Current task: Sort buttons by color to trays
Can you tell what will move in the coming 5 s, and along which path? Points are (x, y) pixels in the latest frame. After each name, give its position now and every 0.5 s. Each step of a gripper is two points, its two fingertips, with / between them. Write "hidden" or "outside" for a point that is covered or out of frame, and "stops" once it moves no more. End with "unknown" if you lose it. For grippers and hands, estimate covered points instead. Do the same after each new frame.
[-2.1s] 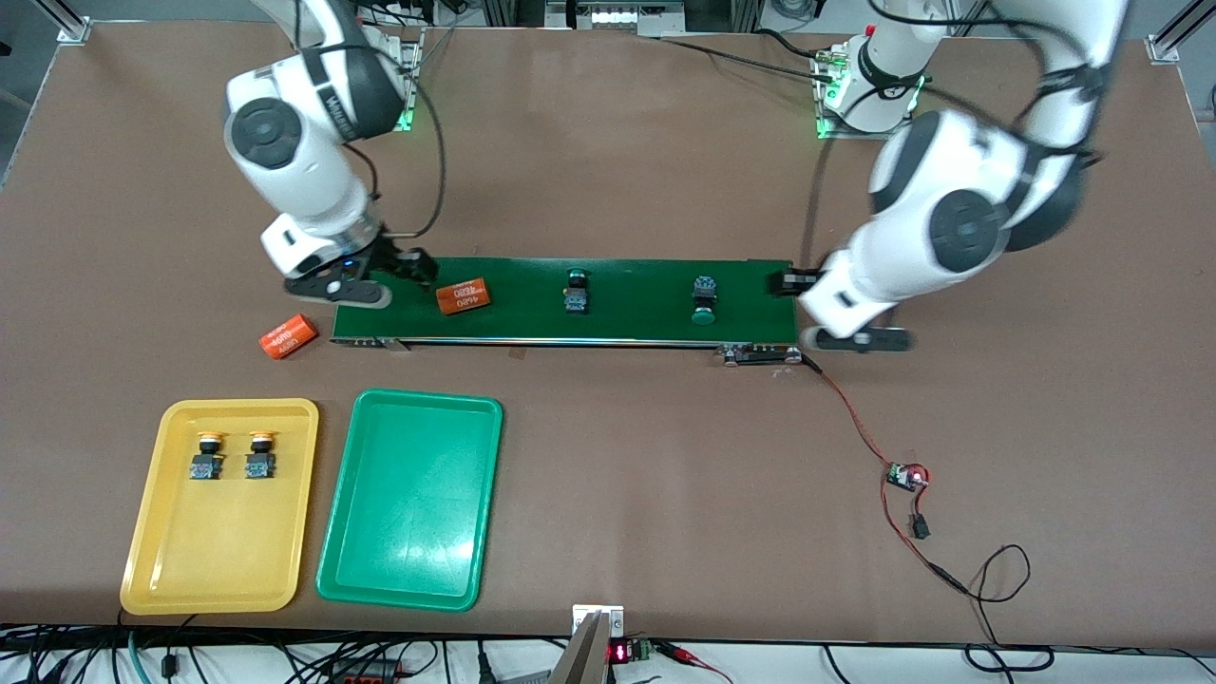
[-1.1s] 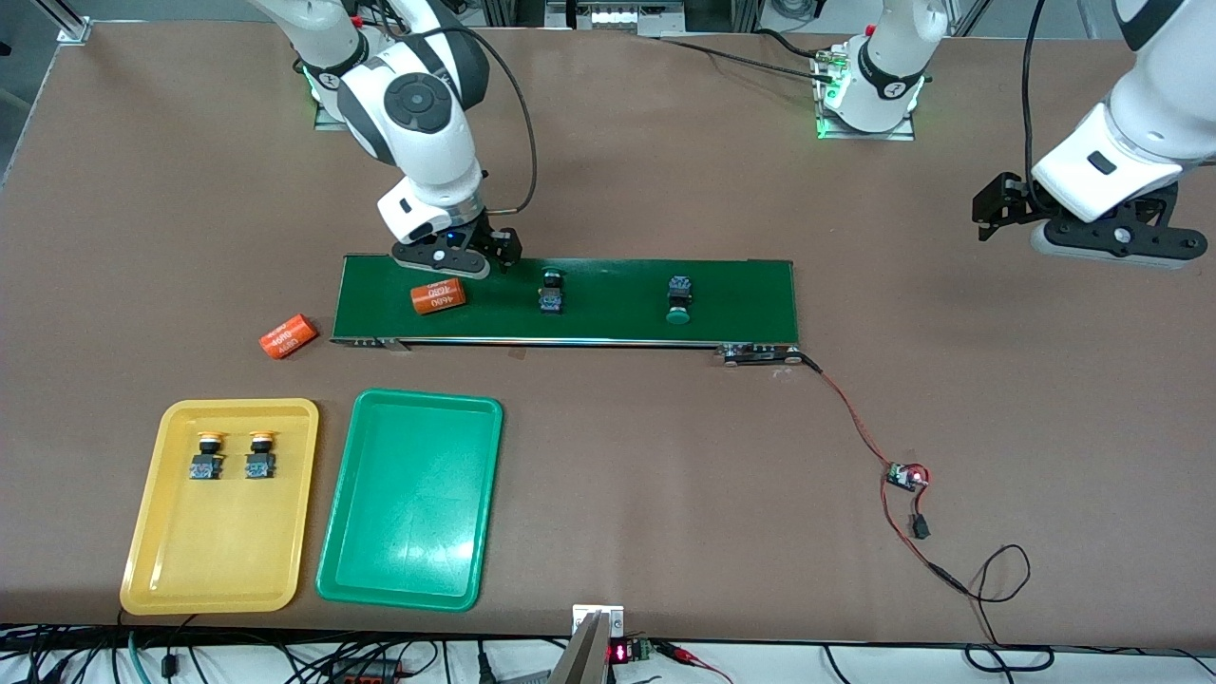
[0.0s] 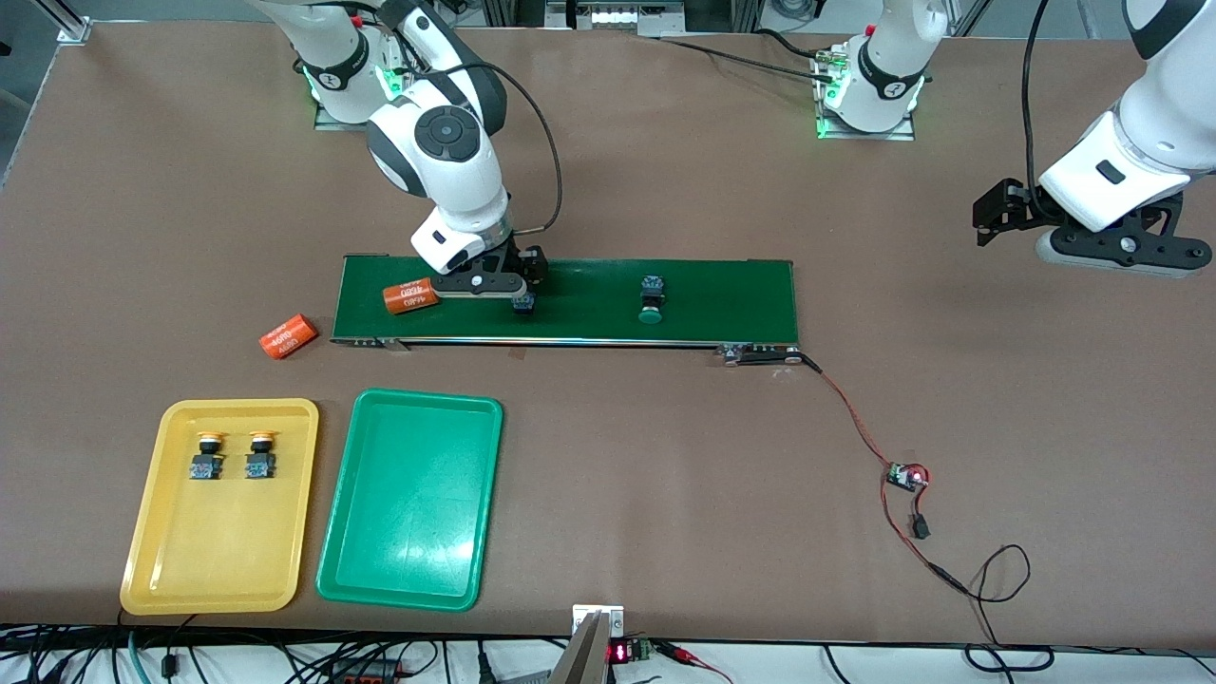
orange cylinder: (408, 296) (397, 296) (387, 296) (375, 296) (367, 296) hidden hidden hidden hidden hidden (310, 321)
green push button with black body: (523, 293) (511, 293) hidden hidden hidden hidden (403, 418) (401, 430) stops
green push button with black body: (652, 298) (641, 298) (628, 298) (617, 298) (605, 298) (593, 298) (581, 298) (569, 298) (558, 298) (546, 298) (534, 298)
robot's left gripper: (982, 240)/(1062, 249) (982, 240)/(1062, 249) (983, 241)/(1063, 250) (981, 242)/(1059, 251) (989, 243)/(1067, 251) (990, 244)/(1068, 252) (1000, 248)/(1078, 255) stops
robot's right gripper: (475, 287)/(529, 288) (480, 290)/(532, 287) (474, 301)/(524, 297) (483, 308)/(505, 307) (446, 339)/(470, 339) (373, 405)/(398, 404) (378, 444)/(401, 443) (379, 449)/(412, 448) (360, 448)/(415, 447) (389, 372)/(444, 377) (445, 319)/(500, 320)

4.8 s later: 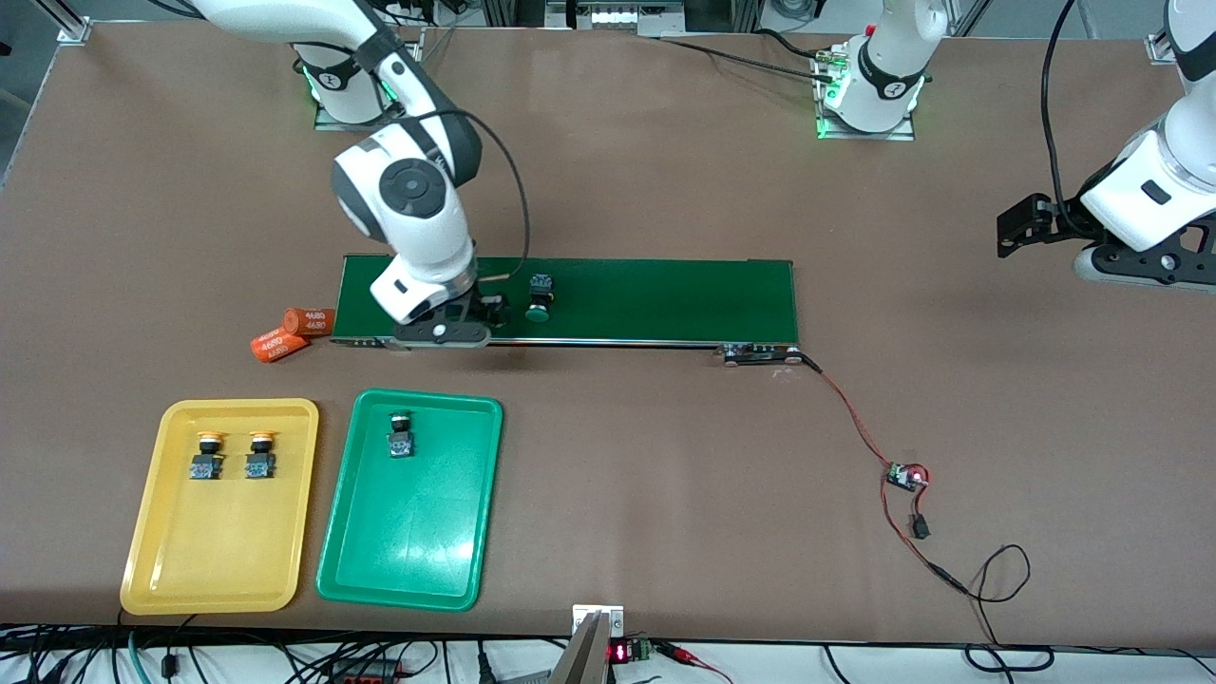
green push button with black body: (540, 298) (527, 298) (514, 298) (507, 298) hidden hidden (445, 418) (445, 429) (445, 441) stops
robot's right gripper: (434, 330)/(489, 332) (453, 313)/(507, 315) (466, 314)/(519, 315) (469, 311)/(520, 312) (482, 312)/(500, 313) (462, 336)/(482, 337) (421, 417)/(440, 416) (434, 454)/(452, 452) (421, 461)/(461, 458) (337, 414)/(398, 413) (191, 331)/(262, 336)

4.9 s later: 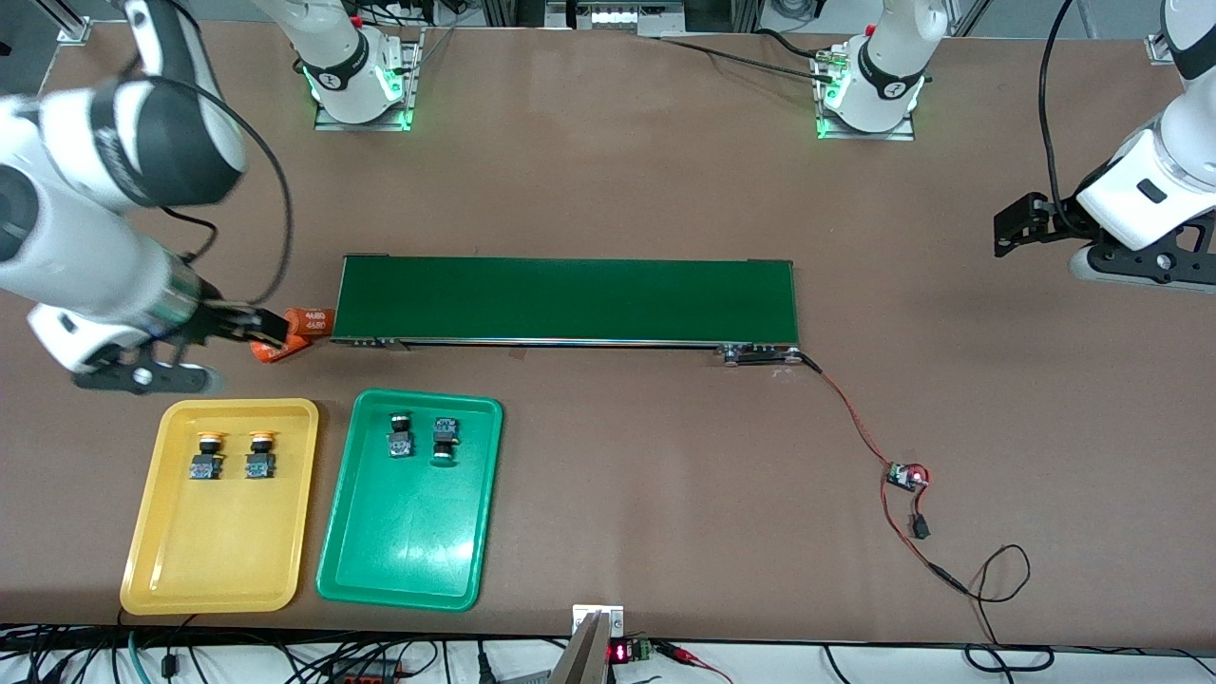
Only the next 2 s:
robot's right gripper: (205, 338)/(276, 343) (87, 265)/(162, 274) (73, 250)/(148, 253) (83, 244)/(157, 245) (84, 242)/(158, 244)

